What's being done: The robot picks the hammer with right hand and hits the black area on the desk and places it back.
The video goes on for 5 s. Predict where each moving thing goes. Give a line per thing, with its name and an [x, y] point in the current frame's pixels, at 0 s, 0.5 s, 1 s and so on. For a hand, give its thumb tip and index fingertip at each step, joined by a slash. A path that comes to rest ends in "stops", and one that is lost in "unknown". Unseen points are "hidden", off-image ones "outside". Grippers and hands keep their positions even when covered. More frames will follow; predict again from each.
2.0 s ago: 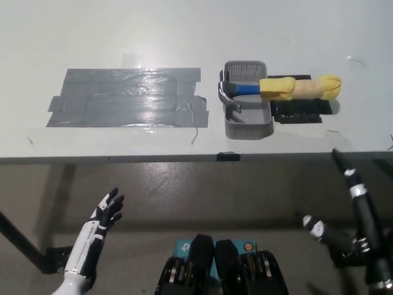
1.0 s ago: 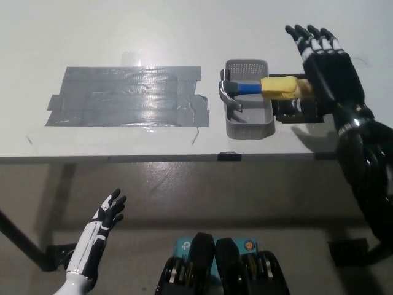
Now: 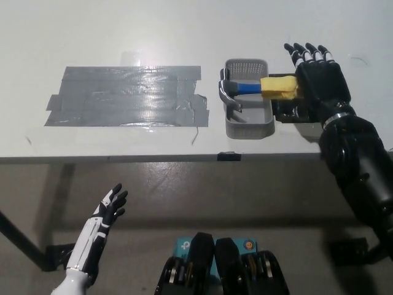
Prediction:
claw hammer with blue and yellow handle: [279, 88] [279, 88] [279, 88] [279, 88] [280, 86] [281, 71] [291, 59] [310, 75] [359, 37] [369, 31] [357, 60]
left robot hand: [124, 201]/[120, 185] [124, 199]/[120, 183] [125, 197]/[120, 181] [125, 195]/[120, 180] [125, 195]/[120, 179] [124, 193]/[119, 177] [124, 191]/[119, 175] [123, 191]/[119, 175] [122, 191]/[118, 175] [121, 189]/[117, 173] [121, 187]/[116, 171]
right robot hand: [283, 112]/[286, 45] [278, 109]/[281, 40] [275, 108]/[278, 41] [274, 111]/[273, 47] [281, 108]/[281, 49] [285, 96]/[285, 31] [293, 86]/[293, 36] [311, 99]/[313, 59] [355, 66]/[372, 29] [365, 61]/[378, 21] [359, 87]/[359, 48]

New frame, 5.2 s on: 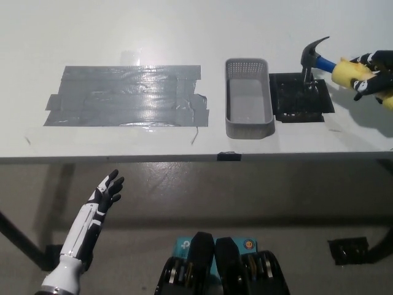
claw hammer with blue and yellow handle: [351, 74] [355, 60] [364, 32] [356, 61] [343, 109] [348, 87] [350, 83] [349, 99] [349, 102] stops
right robot hand: [356, 99]/[351, 61] [358, 86]/[356, 47] [363, 59]/[367, 18] [357, 84]/[357, 47] [345, 131]/[345, 96] [351, 106]/[344, 73] [348, 92]/[344, 69] [343, 109]/[346, 77] [358, 93]/[376, 46] [344, 86]/[365, 25] [302, 193]/[319, 125]

